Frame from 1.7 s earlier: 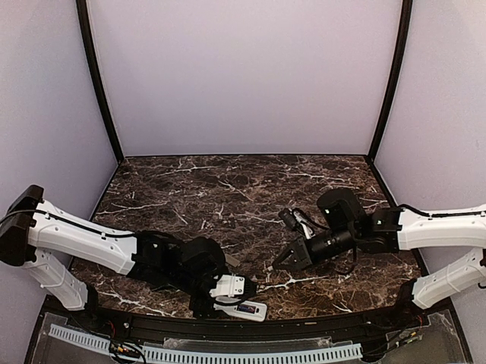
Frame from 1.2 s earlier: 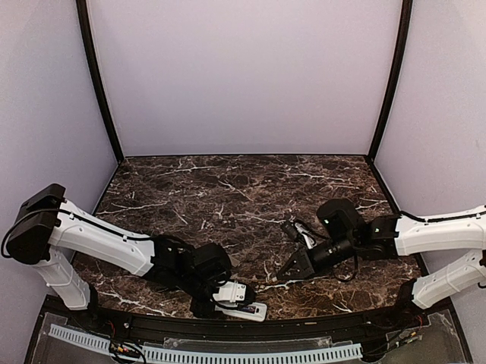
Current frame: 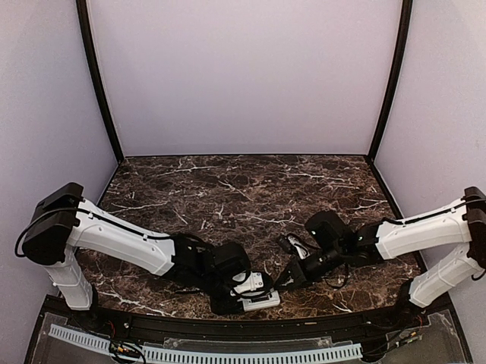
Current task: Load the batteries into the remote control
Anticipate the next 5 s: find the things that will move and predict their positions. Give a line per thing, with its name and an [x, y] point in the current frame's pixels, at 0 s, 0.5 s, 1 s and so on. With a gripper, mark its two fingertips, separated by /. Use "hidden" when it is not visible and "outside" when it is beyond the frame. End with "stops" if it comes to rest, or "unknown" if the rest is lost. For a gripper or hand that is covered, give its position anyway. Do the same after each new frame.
small dark battery: [276, 288] [274, 290] [272, 292] [271, 291] [272, 290] [271, 290] [272, 291] [268, 294] stops
robot's right gripper: [275, 287]/[276, 287] [271, 292]/[272, 292] [263, 296]/[264, 296] [264, 293]/[271, 293] [268, 289]/[275, 287] [270, 288]/[278, 286] [273, 290]/[278, 290] [272, 294]/[276, 293] [273, 295]/[275, 295] [272, 296]/[272, 296] [271, 298]/[273, 298]

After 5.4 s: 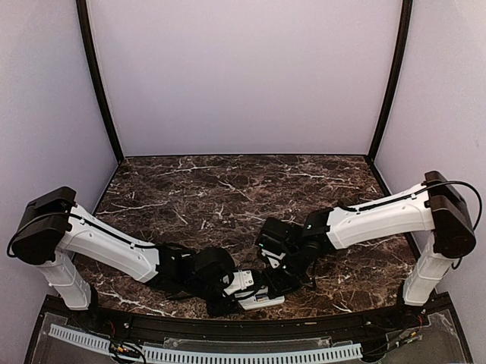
gray battery cover: [232, 260] [232, 260] [232, 260] [232, 260] [232, 260] [232, 260] [232, 260] [232, 260] hidden hidden [236, 246]
robot's left gripper: [239, 296]/[242, 312] [239, 296]/[242, 312] [239, 296]/[242, 312] [238, 296]/[242, 312] [232, 290]/[237, 315] [225, 271]/[233, 297] [200, 236]/[219, 251] [185, 226]/[207, 239] [181, 227]/[203, 240] [182, 227]/[203, 242] [185, 226]/[203, 241]
robot's right gripper: [270, 297]/[274, 295] [270, 294]/[270, 294] [268, 295]/[268, 295] [266, 297]/[266, 297] [266, 295]/[266, 295] [265, 290]/[265, 290] [266, 293]/[267, 293] [220, 258]/[234, 245] [233, 270]/[241, 260] [235, 267]/[240, 262] [243, 256]/[246, 250]

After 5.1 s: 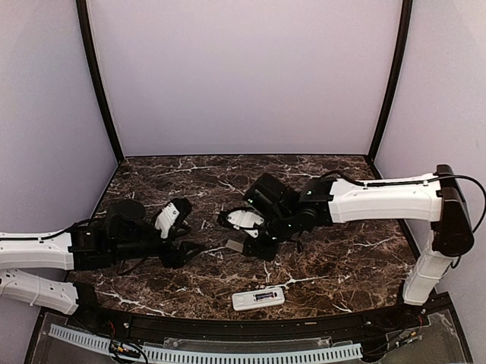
gray battery cover: [236, 246] [257, 254] [269, 287] [263, 293] stops
robot's left gripper: [192, 231]/[205, 249] [225, 255]/[224, 288] [215, 279]/[218, 307] [210, 273]/[216, 300] [209, 270]/[216, 298] [209, 270]/[216, 298] [209, 270]/[216, 298] [209, 270]/[216, 298] [209, 270]/[216, 298] [222, 276]/[226, 300] [262, 286]/[263, 306]
robot's right gripper: [245, 253]/[248, 247] [271, 258]/[272, 250] [282, 296]/[281, 289] [274, 294]/[274, 286] [274, 296]/[273, 289] [275, 297]/[274, 290] [273, 298]/[272, 291] [275, 297]/[274, 291] [275, 300]/[273, 289] [270, 277]/[274, 262] [278, 267]/[288, 261]

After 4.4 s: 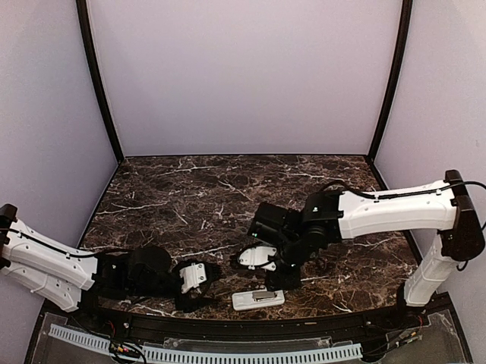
robot's left gripper: [216, 275]/[221, 301] [261, 286]/[263, 304] [259, 286]/[261, 308] [253, 286]/[257, 307] [257, 288]/[261, 304] [262, 291]/[263, 302] [262, 292]/[263, 302] [262, 293]/[262, 300] [259, 293]/[259, 296] [254, 290]/[255, 296] [237, 273]/[240, 290]
robot's right gripper: [270, 288]/[271, 272] [279, 264]/[289, 258] [272, 270]/[281, 266] [279, 281]/[287, 280] [280, 284]/[287, 284] [280, 285]/[287, 285] [278, 284]/[285, 283] [278, 284]/[285, 283] [277, 283]/[285, 282] [275, 280]/[283, 280] [256, 282]/[273, 279]

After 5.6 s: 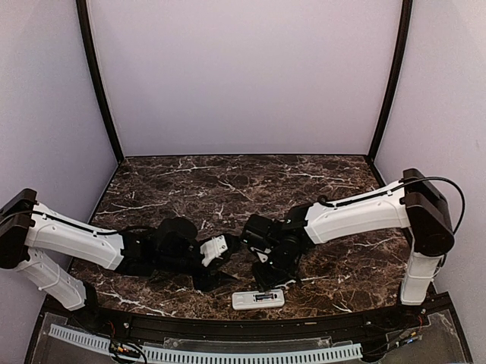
gray battery cover: [267, 289] [270, 290] [272, 290] [264, 277] [255, 268] [250, 270] [247, 271] [246, 274] [245, 275] [244, 272] [248, 245]
robot's left gripper: [230, 261]/[235, 280] [227, 261]/[234, 280] [226, 263]/[232, 282] [228, 257]/[232, 277] [239, 257]/[237, 280] [241, 260]/[240, 271] [243, 263]/[242, 271] [244, 264]/[243, 272] [243, 271]/[243, 272] [245, 269]/[245, 269] [241, 241]/[241, 241]
robot's right gripper: [259, 289]/[273, 283] [261, 288]/[271, 284] [263, 290]/[269, 287] [259, 281]/[264, 277] [254, 272]/[256, 266] [248, 275]/[249, 269] [246, 278]/[247, 271] [245, 281]/[246, 274] [246, 281]/[246, 275] [245, 283]/[247, 266] [275, 199]/[286, 184]

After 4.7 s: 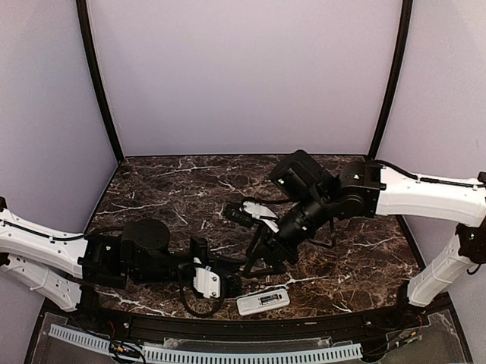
gray battery cover: [242, 269] [251, 232] [253, 213] [251, 206] [251, 204] [253, 206] [258, 207] [259, 208] stops
robot's left gripper: [245, 264]/[245, 264] [240, 227]/[240, 227] [241, 209]/[241, 209] [239, 206]/[239, 206] [239, 204]/[239, 205] [239, 204]/[239, 204] [244, 204]/[244, 204] [245, 205]/[245, 205] [247, 205]/[247, 205] [246, 204]/[247, 204] [247, 204]/[248, 208]
robot's right gripper: [244, 273]/[248, 255] [293, 188]/[304, 184] [275, 200]/[284, 210] [267, 196]/[273, 205] [265, 193]/[273, 204] [270, 188]/[278, 199] [264, 189]/[270, 198] [259, 195]/[264, 201] [260, 201]/[264, 206] [260, 206]/[263, 209] [262, 207]/[262, 208]

